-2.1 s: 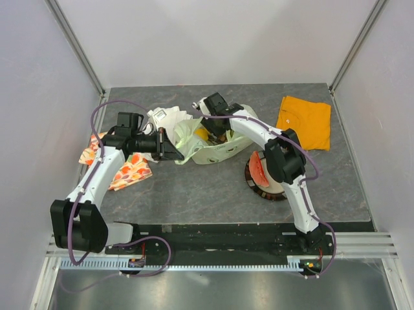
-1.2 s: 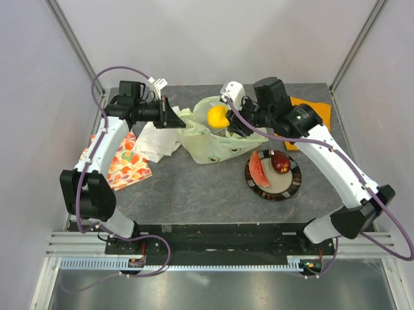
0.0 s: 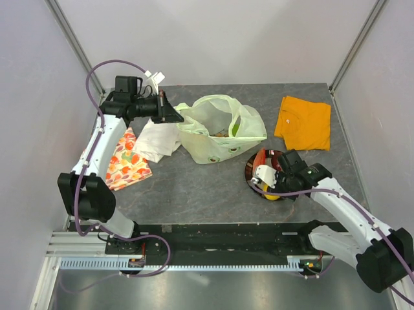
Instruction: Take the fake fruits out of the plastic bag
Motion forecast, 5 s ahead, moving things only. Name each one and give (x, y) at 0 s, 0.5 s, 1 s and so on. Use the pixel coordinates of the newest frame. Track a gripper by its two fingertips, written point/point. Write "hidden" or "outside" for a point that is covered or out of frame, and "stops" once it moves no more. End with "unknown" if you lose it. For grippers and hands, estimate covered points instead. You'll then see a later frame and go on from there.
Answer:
light green plastic bag: (221, 129) (221, 130) (221, 135) (221, 142) (219, 140) (220, 140) (221, 138) (225, 133) stops
yellow apple: (271, 191) (271, 184) (270, 179) stops
green starfruit: (236, 129) (237, 129) (237, 129) hidden hidden hidden hidden (226, 113) (266, 135) (294, 165) (289, 181)
bunch of brown longans: (221, 137) (221, 137) (223, 138) (224, 143) (223, 148) (220, 142) (218, 137) (221, 137) stops
robot's left gripper: (184, 119)/(184, 119) (185, 126)/(185, 126) (184, 139)/(184, 139) (184, 142)/(184, 142) (184, 151)/(184, 151) (183, 151)/(183, 151) (183, 152)/(183, 152) (186, 142)/(186, 142) (186, 134)/(186, 134) stops
robot's right gripper: (283, 197)/(284, 191) (281, 184)/(288, 164) (227, 134)/(234, 121) (229, 172)/(235, 160) (215, 142)/(221, 134) (231, 136)/(241, 127) (239, 143)/(245, 139) (230, 126)/(236, 120) (264, 136)/(271, 129) (297, 186)/(304, 183) (285, 192)/(300, 190)

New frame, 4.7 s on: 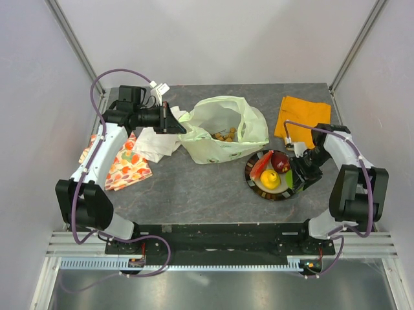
light green plastic bag: (224, 130) (224, 130) (225, 134) (221, 141) (218, 145) (214, 140) (214, 137) (216, 137) (212, 138) (208, 150) (207, 151)
yellow starfruit: hidden hidden hidden hidden (202, 145) (205, 146) (206, 145) hidden hidden (191, 150) (192, 152)
bunch of brown longans: (224, 136) (224, 136) (223, 138) (223, 146) (223, 150) (220, 146) (219, 143) (219, 140) (220, 146) (214, 150) (212, 150)
robot's left gripper: (186, 131)/(186, 131) (186, 131)/(186, 131) (186, 148)/(186, 148) (180, 153)/(180, 153) (177, 160)/(177, 160) (176, 160)/(176, 160) (177, 160)/(177, 160) (177, 147)/(177, 147) (175, 157)/(175, 157) (160, 172)/(160, 172) (160, 170)/(160, 170)
robot's right gripper: (293, 191)/(301, 189) (288, 188)/(303, 185) (260, 107)/(273, 88) (224, 182)/(229, 167) (208, 150)/(216, 137) (197, 143)/(208, 130) (197, 142)/(205, 133) (206, 130)/(208, 126) (207, 151)/(212, 144) (198, 154)/(206, 142) (193, 154)/(201, 142)

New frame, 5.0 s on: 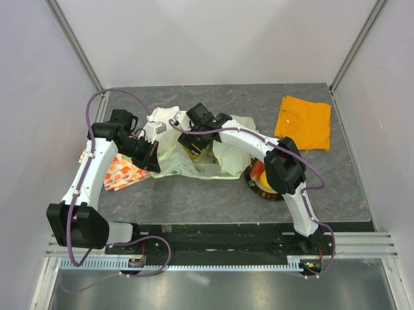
light green plastic bag: (207, 151) (207, 150) (208, 151) (208, 151) (209, 152) (208, 153) (206, 158) (203, 161) (203, 161) (204, 161) (207, 158)
robot's left gripper: (160, 170)/(160, 170) (161, 170)/(161, 170) (164, 160)/(164, 160) (164, 160)/(164, 160) (164, 165)/(164, 165) (165, 165)/(165, 165) (164, 168)/(164, 168) (157, 181)/(157, 181) (158, 182)/(158, 182) (158, 184)/(158, 184) (161, 176)/(161, 176)
robot's right gripper: (192, 154)/(200, 142) (192, 156)/(195, 150) (202, 135)/(203, 131) (202, 160)/(207, 147) (198, 159)/(201, 150) (201, 142)/(201, 140) (199, 148)/(204, 136) (191, 157)/(198, 142) (192, 163)/(194, 144) (198, 164)/(196, 148) (196, 159)/(195, 148)

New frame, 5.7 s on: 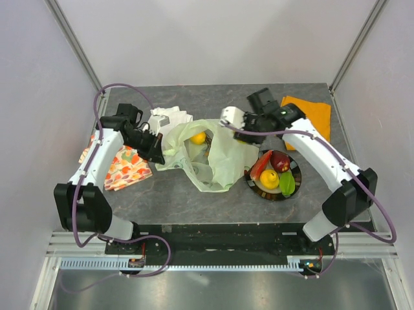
yellow starfruit: (242, 138) (279, 159) (278, 166) (276, 172) (286, 174) (294, 175) (295, 174) (294, 173) hidden hidden (294, 173)
robot's right gripper: (248, 143)/(250, 131) (294, 168)/(299, 158) (287, 179)/(291, 170) (283, 180)/(287, 171) (298, 178)/(304, 170) (292, 182)/(301, 180) (288, 176)/(305, 177) (259, 117)/(273, 103) (205, 133)/(212, 124) (195, 137)/(201, 130) (193, 140)/(195, 135)

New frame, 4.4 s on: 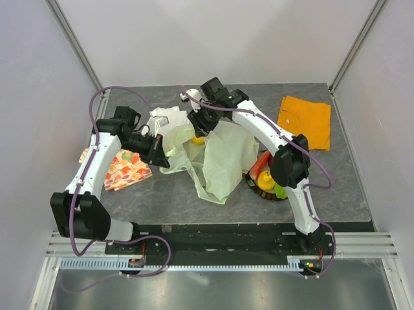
light green plastic bag: (212, 158) (213, 160) (213, 161) (212, 161) (207, 156) (206, 155) (204, 155) (204, 154) (212, 152) (216, 149) (218, 147)
yellow-orange lemon: (198, 138) (197, 138) (195, 140) hidden (195, 139) (195, 139) (195, 139) (194, 139) (204, 147) (235, 131) (280, 169)
robot's left gripper: (170, 166)/(170, 166) (172, 164)/(172, 164) (172, 164)/(172, 164) (171, 164)/(171, 164) (169, 168)/(169, 168) (170, 169)/(170, 169) (170, 172)/(170, 172) (171, 172)/(171, 172) (172, 161)/(172, 161) (174, 152)/(174, 152) (173, 151)/(173, 151)
robot's right gripper: (197, 136)/(202, 129) (194, 137)/(197, 131) (192, 142)/(200, 127) (187, 150)/(190, 144) (197, 148)/(206, 137) (194, 151)/(205, 139) (192, 149)/(203, 137) (193, 143)/(199, 137) (205, 153)/(211, 145) (238, 140)/(244, 130) (284, 178)/(291, 169)

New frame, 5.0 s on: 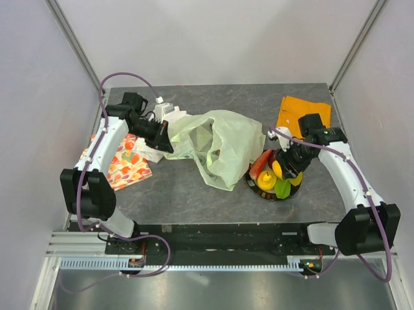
light green plastic bag: (218, 147) (218, 147) (218, 147) (218, 147) (216, 145) (217, 144) (217, 145) (218, 148) (222, 143) (220, 136) (230, 118)
bunch of brown longans: (217, 147) (217, 147) (217, 147) (217, 147) (218, 144) hidden hidden (208, 142) (207, 135) (206, 123) (218, 45)
robot's left gripper: (173, 151)/(173, 151) (173, 152)/(173, 152) (175, 153)/(175, 153) (175, 153)/(175, 153) (174, 155)/(174, 155) (174, 156)/(174, 156) (174, 156)/(174, 156) (175, 149)/(175, 149) (175, 128)/(175, 128) (172, 122)/(172, 122) (172, 129)/(172, 129)
robot's right gripper: (283, 177)/(290, 168) (283, 181)/(290, 171) (271, 140)/(284, 122) (199, 143)/(204, 132) (206, 145)/(215, 133) (216, 149)/(222, 138) (220, 146)/(222, 141) (210, 139)/(210, 139) (212, 132)/(212, 132) (213, 117)/(213, 117) (230, 51)/(230, 51)

